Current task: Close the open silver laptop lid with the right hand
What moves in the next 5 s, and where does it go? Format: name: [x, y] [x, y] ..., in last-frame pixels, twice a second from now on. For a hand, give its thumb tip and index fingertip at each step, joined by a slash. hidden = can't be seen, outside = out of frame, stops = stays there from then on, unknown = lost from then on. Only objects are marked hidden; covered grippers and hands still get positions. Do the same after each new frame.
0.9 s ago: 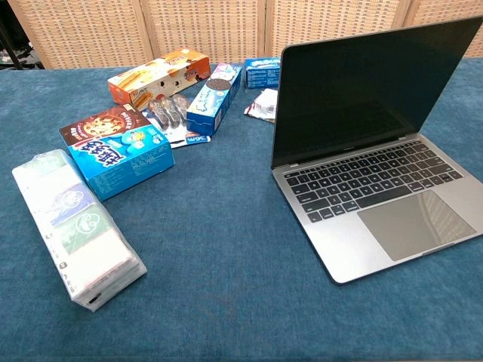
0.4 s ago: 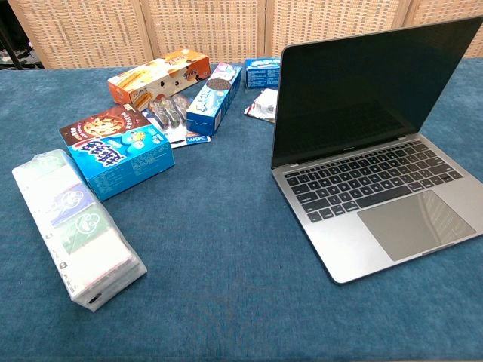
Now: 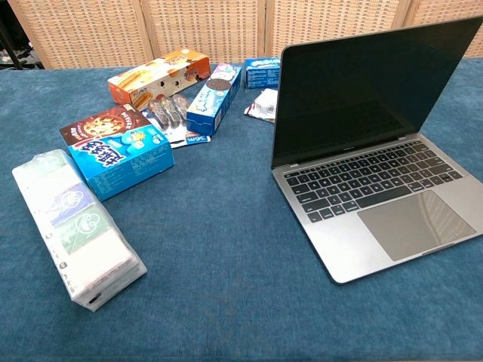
silver laptop: [377, 147] [377, 147] [377, 147] [377, 147] [377, 147] [377, 147] [377, 147] [377, 148] [379, 149] [381, 151] [384, 153]
right robot hand: outside outside outside [438, 98]/[384, 3] [404, 104]/[347, 10] [368, 98]/[311, 13] [363, 97]/[315, 29] [372, 99]/[335, 44] [385, 100]/[351, 50] [400, 103]/[367, 55] [428, 104]/[393, 59]

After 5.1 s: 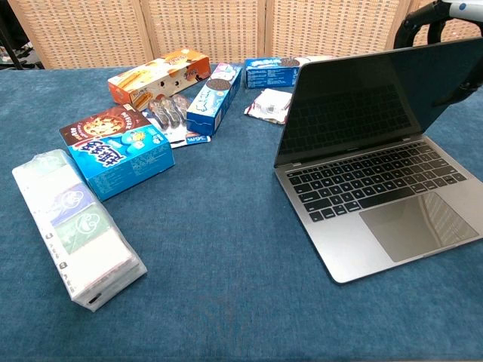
silver laptop: [385, 154] [389, 158] [392, 170] [394, 188] [394, 197] [394, 199] [394, 200] [393, 202] stops
right robot hand: [434, 104]/[398, 60] [461, 106]/[423, 66] [481, 126]/[445, 84] [481, 145]/[457, 101] [481, 159]/[469, 113] [481, 166]/[475, 119] outside outside outside outside outside

